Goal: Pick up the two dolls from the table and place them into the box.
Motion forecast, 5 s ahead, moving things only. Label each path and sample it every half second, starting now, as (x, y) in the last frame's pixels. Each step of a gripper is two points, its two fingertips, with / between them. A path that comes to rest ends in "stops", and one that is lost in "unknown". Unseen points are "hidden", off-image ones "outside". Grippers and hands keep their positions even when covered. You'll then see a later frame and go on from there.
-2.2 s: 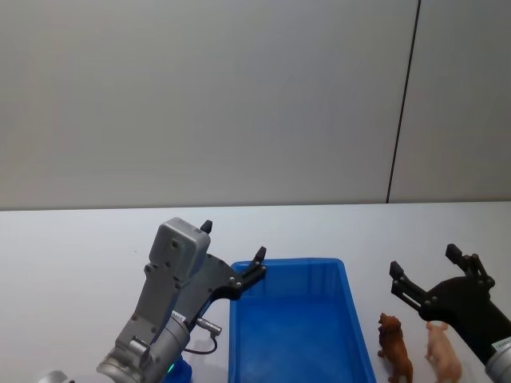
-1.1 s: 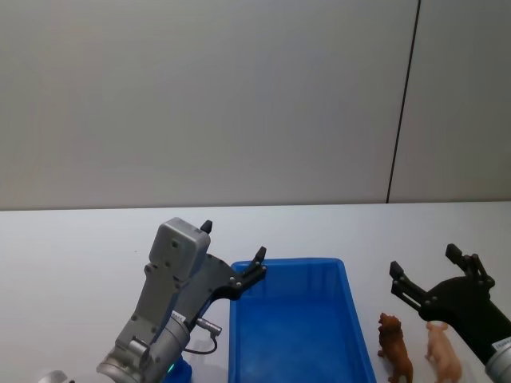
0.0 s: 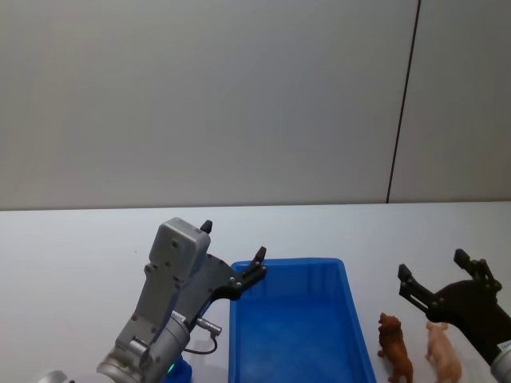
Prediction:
pink toy pig: (443, 353) (443, 353) (443, 353) (443, 353) (444, 351) (442, 334) (427, 302) (369, 301) (318, 346) (310, 368) (310, 368)
right gripper: (402, 266)/(459, 251) (417, 285)/(473, 274) (421, 314)/(477, 304) (421, 339)/(471, 330) (425, 351)/(459, 344) (430, 337)/(455, 330) (415, 306)/(441, 299) (360, 298)/(385, 287) (311, 306)/(348, 288) (319, 312)/(367, 288) (350, 316)/(401, 294)

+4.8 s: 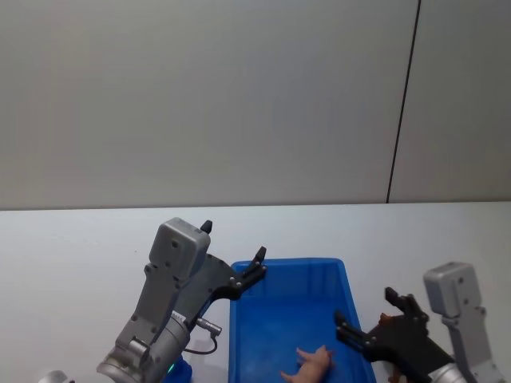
pink toy pig: (310, 368) (310, 368) (310, 368) (310, 368) (310, 368) (310, 368) (310, 368) (307, 368) (299, 368) (292, 369) (292, 369)
brown toy lion: (394, 348) (394, 348) (394, 348) (396, 345) (399, 340) (402, 325) (380, 292) (347, 283) (329, 301) (315, 315) (315, 315)
right gripper: (338, 312)/(388, 290) (367, 321)/(421, 302) (375, 343)/(426, 325) (383, 352)/(426, 337) (393, 351)/(421, 340) (399, 339)/(419, 331) (377, 308)/(398, 297) (347, 291)/(372, 277) (336, 290)/(374, 272) (333, 290)/(383, 269) (365, 294)/(419, 278)

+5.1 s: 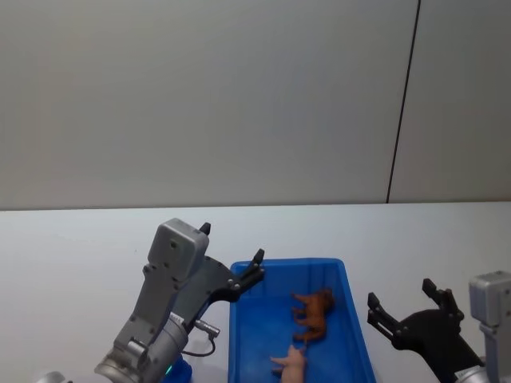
blue toy figure: (174, 369) (174, 369) (174, 369) (174, 369) (174, 369) (174, 369) (169, 363) (179, 332) (215, 305) (286, 335) hidden
left gripper: (208, 224)/(262, 251) (181, 245)/(237, 267) (159, 273)/(214, 291) (150, 301)/(203, 317) (151, 323)/(196, 335) (157, 342)/(188, 349) (164, 342)/(182, 347) (175, 312)/(191, 317) (204, 275)/(223, 285) (241, 253)/(275, 276) (256, 242)/(304, 278)
right gripper: (371, 294)/(426, 280) (379, 296)/(435, 283) (382, 297)/(438, 285) stops

